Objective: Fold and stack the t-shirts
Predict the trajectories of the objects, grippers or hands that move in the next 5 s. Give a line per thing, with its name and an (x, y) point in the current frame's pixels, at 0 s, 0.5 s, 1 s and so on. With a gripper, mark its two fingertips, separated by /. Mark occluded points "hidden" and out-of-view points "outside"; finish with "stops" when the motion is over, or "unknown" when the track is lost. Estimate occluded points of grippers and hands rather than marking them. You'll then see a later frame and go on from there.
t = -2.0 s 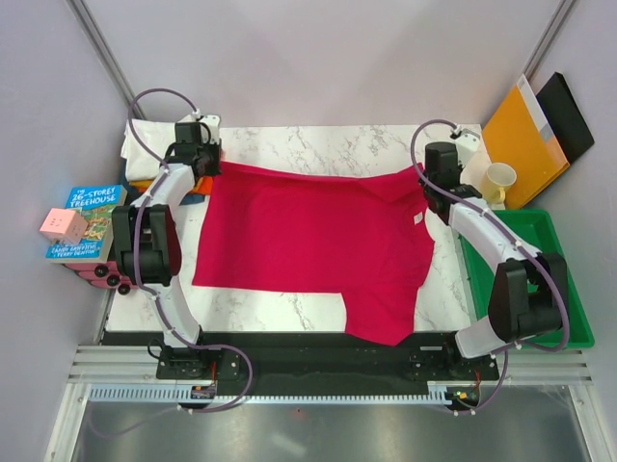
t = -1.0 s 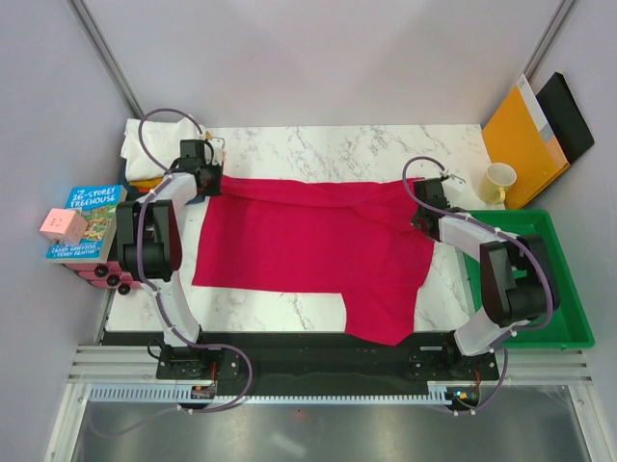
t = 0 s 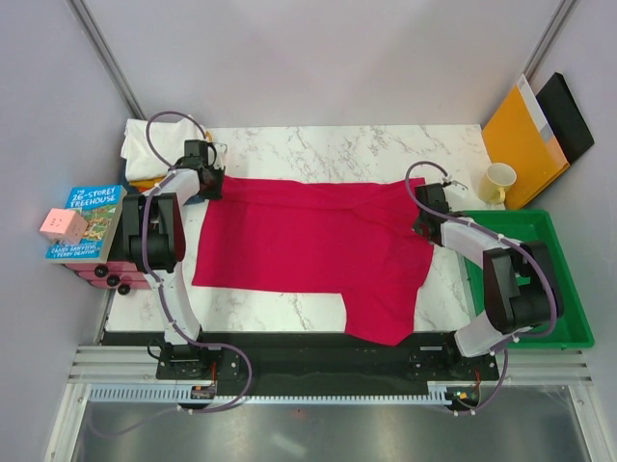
robot's left gripper: (218, 197)/(218, 197) (214, 191)/(214, 191) (218, 208)/(218, 208) (208, 201)/(234, 205) (214, 187)/(240, 189) (215, 189)/(241, 191) (236, 196)/(261, 198) stops
robot's right gripper: (427, 229)/(427, 229) (430, 222)/(430, 222) (431, 236)/(431, 236) (428, 236)/(428, 236) (424, 234)/(424, 234) (404, 209)/(425, 218) (378, 229)/(389, 231) (380, 237)/(389, 238) (377, 219)/(386, 220) (381, 215)/(395, 216) (388, 230)/(400, 230)

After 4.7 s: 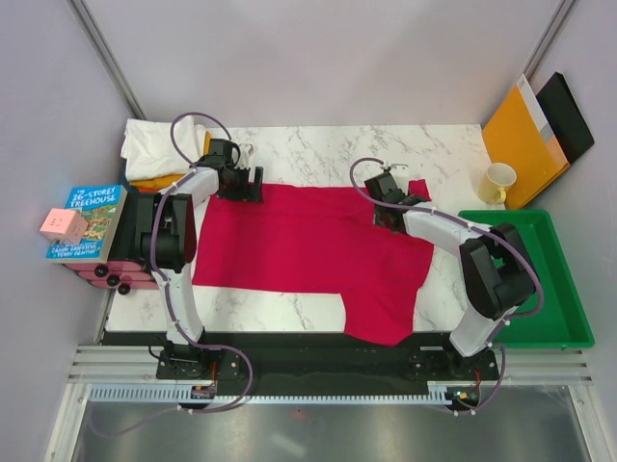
robot's right gripper: (385, 219)/(399, 220) (388, 232)/(399, 232) (392, 231)/(392, 231) (385, 224)/(396, 225) (387, 233)/(394, 233) (390, 231)/(390, 231) (392, 209)/(392, 209) (394, 187)/(394, 187) (385, 193)/(395, 194) (382, 208)/(391, 208) (380, 203)/(388, 203)

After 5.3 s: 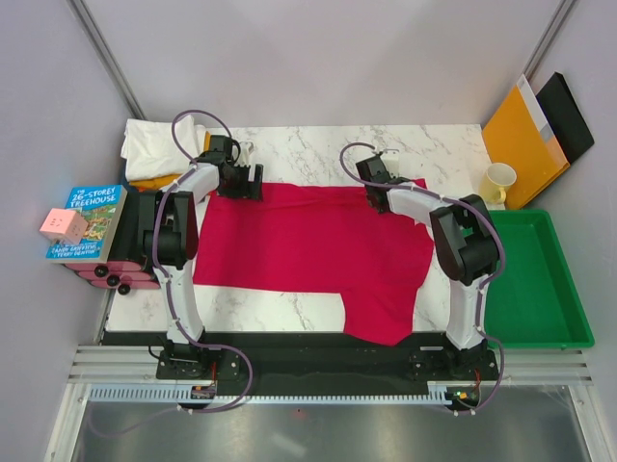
robot's right gripper: (384, 201)/(391, 202) (388, 203)/(388, 203) (380, 207)/(380, 207) (367, 232)/(367, 232) (362, 240)/(362, 240) (355, 242)/(375, 241) (411, 222)/(425, 226) (410, 234)/(411, 235) (404, 219)/(404, 219) (386, 214)/(386, 214) (387, 201)/(403, 205)

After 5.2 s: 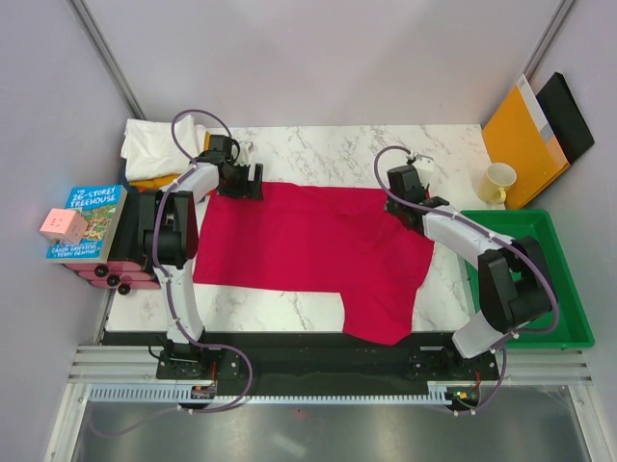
red t-shirt: (323, 247) (323, 247) (323, 247) (323, 247) (323, 247) (323, 247) (323, 248) (323, 249) (323, 249) (331, 243) (338, 234)
robot's left gripper: (238, 197)/(262, 199) (238, 197)/(262, 199) (238, 197)/(262, 199) (238, 197)/(262, 199) (238, 197)/(262, 199) (238, 197)/(262, 199) (238, 197)/(262, 199) (238, 197)/(262, 199) (239, 186)/(263, 188) (239, 193)/(260, 195) (249, 180)/(260, 182)
robot's right gripper: (394, 204)/(408, 208) (400, 229)/(411, 232) (393, 225)/(406, 228) (391, 212)/(403, 216) (393, 215)/(399, 217) (401, 215)/(401, 215) (411, 227)/(411, 227) (409, 246)/(421, 249) (399, 203)/(399, 203) (396, 200)/(396, 200) (407, 180)/(407, 180)

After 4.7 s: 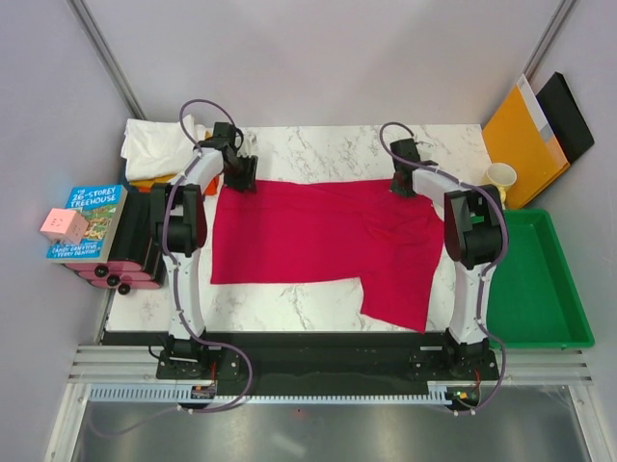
red t-shirt: (335, 240) (339, 231) (342, 222) stops
robot's left gripper: (244, 191)/(256, 192) (247, 174)/(262, 176) (226, 157)/(252, 160) (216, 239)/(244, 242) (221, 259)/(245, 261) (230, 263)/(239, 264) (233, 261)/(233, 261) (233, 260)/(233, 260) (233, 259)/(233, 259) (233, 255)/(233, 255) (232, 246)/(232, 246)
robot's right gripper: (404, 194)/(404, 194) (403, 171)/(403, 171) (392, 161)/(413, 168) (406, 209)/(431, 214) (408, 234)/(433, 240) (413, 237)/(438, 243) (410, 265)/(433, 273) (416, 291)/(436, 305) (423, 288)/(429, 294) (423, 294)/(423, 294) (411, 275)/(411, 275)

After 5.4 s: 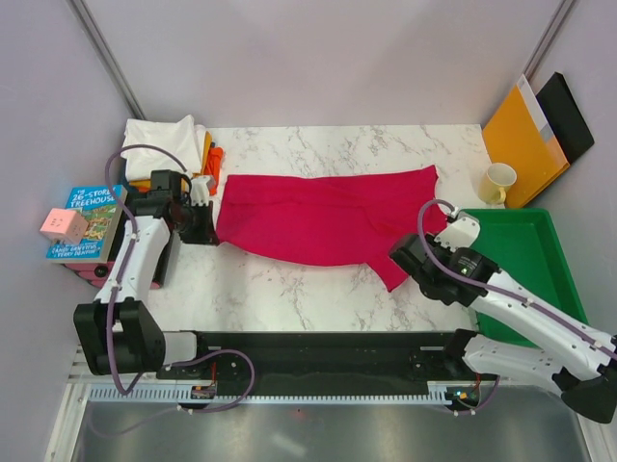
red t-shirt: (340, 222) (337, 213) (334, 206) stops
robot's left gripper: (218, 242)/(218, 242) (218, 218)/(218, 218) (221, 193)/(221, 193) (231, 197)/(231, 197) (229, 200)/(229, 200) (224, 201)/(224, 201) (215, 200)/(234, 200) (232, 188)/(247, 189) (259, 215)/(259, 215) (259, 219)/(259, 219) (251, 215)/(266, 216)
robot's right gripper: (424, 261)/(424, 261) (427, 224)/(427, 224) (428, 189)/(428, 189) (417, 166)/(417, 166) (414, 171)/(414, 171) (416, 169)/(416, 169) (406, 167)/(417, 170) (403, 182)/(403, 182) (401, 205)/(401, 205) (392, 184)/(392, 184) (375, 162)/(396, 167)

